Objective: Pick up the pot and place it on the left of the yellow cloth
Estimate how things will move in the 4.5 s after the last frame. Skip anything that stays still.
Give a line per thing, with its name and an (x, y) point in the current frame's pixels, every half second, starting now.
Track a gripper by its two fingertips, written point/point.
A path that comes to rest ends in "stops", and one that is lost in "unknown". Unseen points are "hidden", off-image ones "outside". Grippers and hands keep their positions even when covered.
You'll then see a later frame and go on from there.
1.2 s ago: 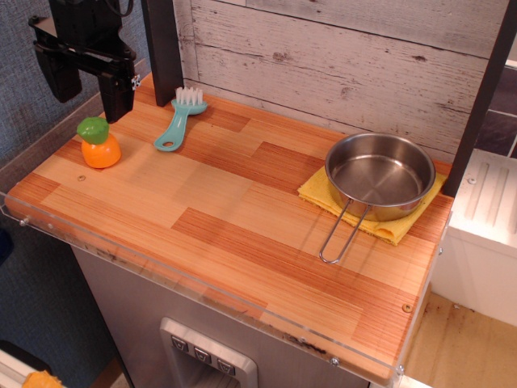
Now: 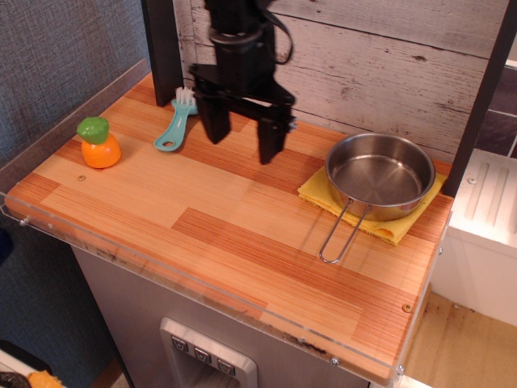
steel pot with wire handle: (379, 179) (379, 179) (379, 180) (378, 184) (380, 196) (334, 140) (246, 134) (216, 142) (226, 150) (229, 155)
black robot gripper: (217, 141)/(268, 162) (262, 145)/(312, 166) (295, 158)/(339, 174) (313, 179)/(339, 186) (324, 183)/(337, 187) (278, 134)/(291, 140) (196, 131)/(208, 136) (169, 139)/(180, 143) (177, 144)/(193, 150) (175, 146)/(198, 153)

